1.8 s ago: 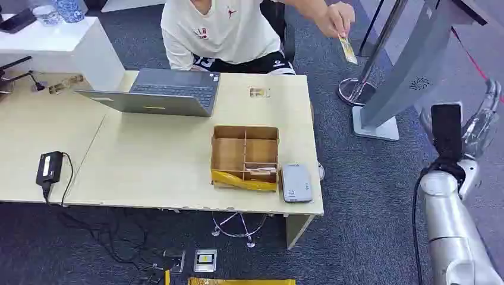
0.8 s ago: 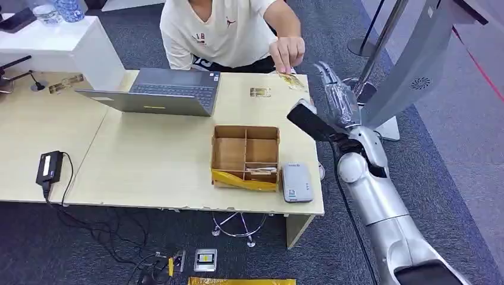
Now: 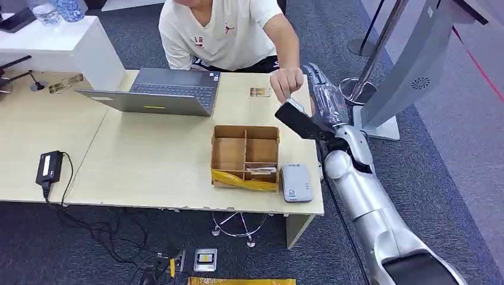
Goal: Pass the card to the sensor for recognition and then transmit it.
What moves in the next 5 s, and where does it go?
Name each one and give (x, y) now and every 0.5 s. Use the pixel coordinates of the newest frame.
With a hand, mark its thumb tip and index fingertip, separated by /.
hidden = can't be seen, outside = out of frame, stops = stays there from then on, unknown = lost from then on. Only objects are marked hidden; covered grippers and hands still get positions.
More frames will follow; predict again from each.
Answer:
yellow printed card: hidden (298, 100) (300, 101) (302, 102) (302, 103) (304, 144) (315, 162) (322, 165) (320, 166) (318, 167) (298, 175)
human hand on the left: (283, 102)/(288, 98) (283, 94)/(290, 93) (285, 91)/(290, 90) stops
right robot hand: (298, 106)/(303, 68) (297, 105)/(290, 85) (296, 105)/(290, 92) (295, 105)/(291, 97) (294, 106)/(290, 98) (298, 146)/(295, 139) (310, 164)/(308, 156) (317, 166)/(315, 159) (316, 168)/(313, 160) (314, 169)/(311, 161) (293, 176)/(290, 169)

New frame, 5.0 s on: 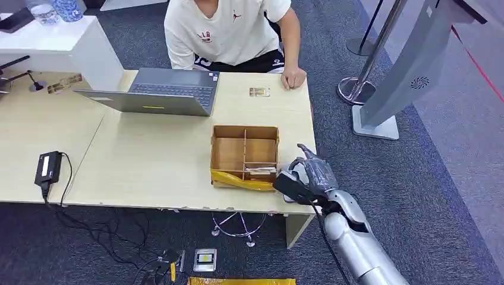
yellow printed card: (298, 175) hidden hidden (295, 180) (298, 178) (304, 148) (310, 103) (300, 62) (293, 66) (297, 71) hidden
human hand on the left: (285, 87)/(290, 87) (285, 87)/(290, 87) (285, 87)/(290, 87) (285, 87)/(290, 87) (285, 87)/(290, 87) (284, 87)/(289, 88) (291, 79)/(293, 83) (293, 63)/(293, 69) (290, 65)/(290, 76) (295, 69)/(293, 76) (277, 75)/(280, 81)
right robot hand: (293, 176)/(290, 169) (286, 178)/(282, 171) (283, 180)/(280, 174) (287, 182)/(284, 177) (291, 181)/(288, 175) (299, 152)/(296, 145) (306, 109)/(302, 100) (297, 68)/(292, 58) (291, 71)/(287, 62) (296, 76)/(292, 67) (297, 84)/(299, 44)

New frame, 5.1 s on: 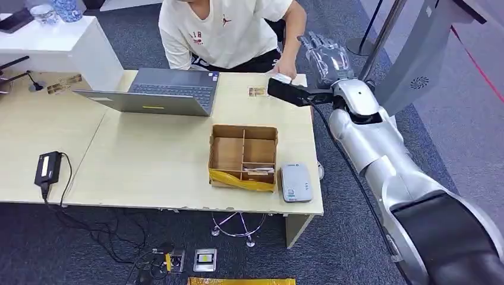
human hand on the left: (272, 76)/(277, 82) (289, 84)/(295, 87) (287, 89)/(293, 92) (289, 94)/(295, 94) stops
right robot hand: (297, 86)/(300, 38) (276, 66)/(281, 31) (254, 128)/(247, 77) (247, 151)/(239, 92) (240, 172)/(233, 124) (235, 186)/(228, 139) (235, 189)/(228, 143) (237, 188)/(232, 143) (243, 184)/(240, 142) (247, 184)/(246, 146) (250, 184)/(248, 146)

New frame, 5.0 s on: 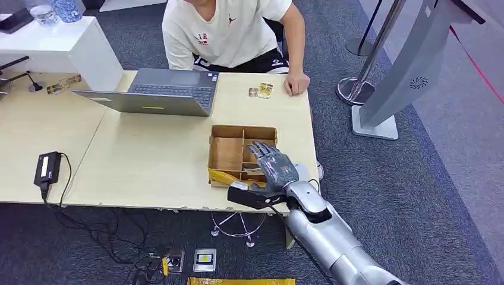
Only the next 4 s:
yellow printed card: (257, 172) (257, 172) (257, 171) (259, 157) (284, 76) hidden hidden hidden (276, 83)
human hand on the left: (289, 94)/(295, 94) (289, 94)/(295, 94) (290, 94)/(295, 94) (291, 94)/(295, 94) (278, 65)/(271, 60) (287, 53)/(275, 66) (291, 53)/(281, 66) (291, 54)/(287, 61) (281, 71)/(284, 78)
right robot hand: (250, 184)/(248, 146) (255, 176)/(252, 168) (254, 175)/(251, 169) (260, 161)/(255, 154) (286, 83)/(279, 72) (288, 72)/(282, 63) (288, 73)/(285, 59) (290, 71)/(288, 50) (316, 75)/(328, 23)

